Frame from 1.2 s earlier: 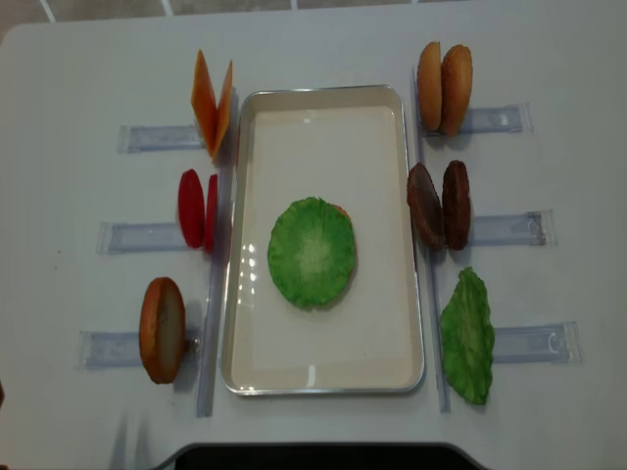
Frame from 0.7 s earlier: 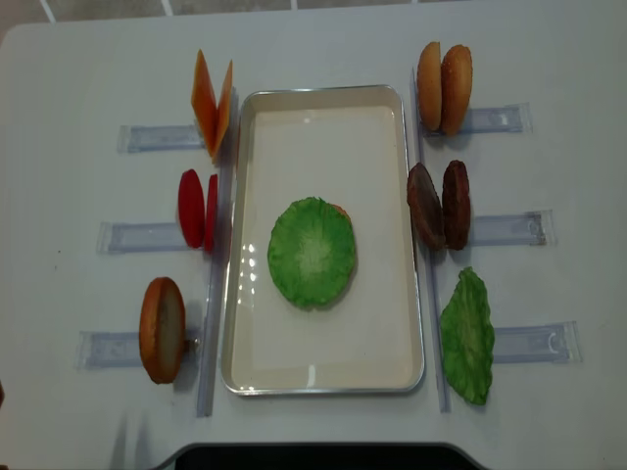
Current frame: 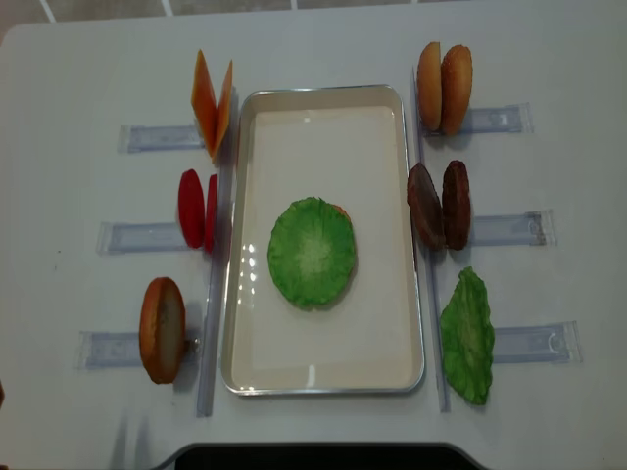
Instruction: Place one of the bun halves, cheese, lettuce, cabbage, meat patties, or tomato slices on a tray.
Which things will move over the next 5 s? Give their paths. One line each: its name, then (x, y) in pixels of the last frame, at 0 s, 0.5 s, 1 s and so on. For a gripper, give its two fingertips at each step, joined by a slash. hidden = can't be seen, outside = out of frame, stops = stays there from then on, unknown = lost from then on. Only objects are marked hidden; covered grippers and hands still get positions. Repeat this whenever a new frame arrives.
red tomato slice: (211, 213) (211, 213) (211, 213) (211, 213) (211, 213) (211, 213) (215, 207) (250, 178) (324, 212) (320, 234) (329, 234)
black robot gripper: outside (11, 425)/(2, 376) (51, 259)/(53, 222) (105, 156)/(135, 142) (168, 161)/(206, 153) (196, 192)/(228, 187) (208, 212)/(231, 210) (244, 185)/(252, 180) (319, 219)/(325, 209) (316, 239)/(321, 227) (324, 238)/(329, 226)

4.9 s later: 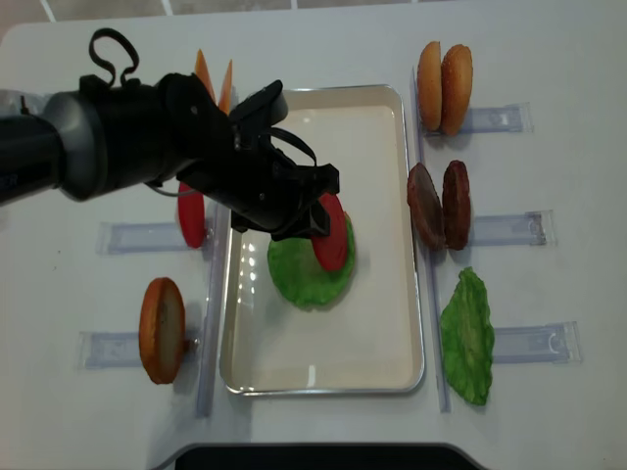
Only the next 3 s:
red tomato slice: (329, 231) (326, 241) (319, 250) (313, 258) stops
black robot gripper: (324, 236)/(329, 224) (314, 253)/(331, 240) (256, 220)/(288, 213) (168, 170)/(213, 168) (52, 159)/(94, 152) (53, 313)/(66, 279) (47, 419)/(59, 362)

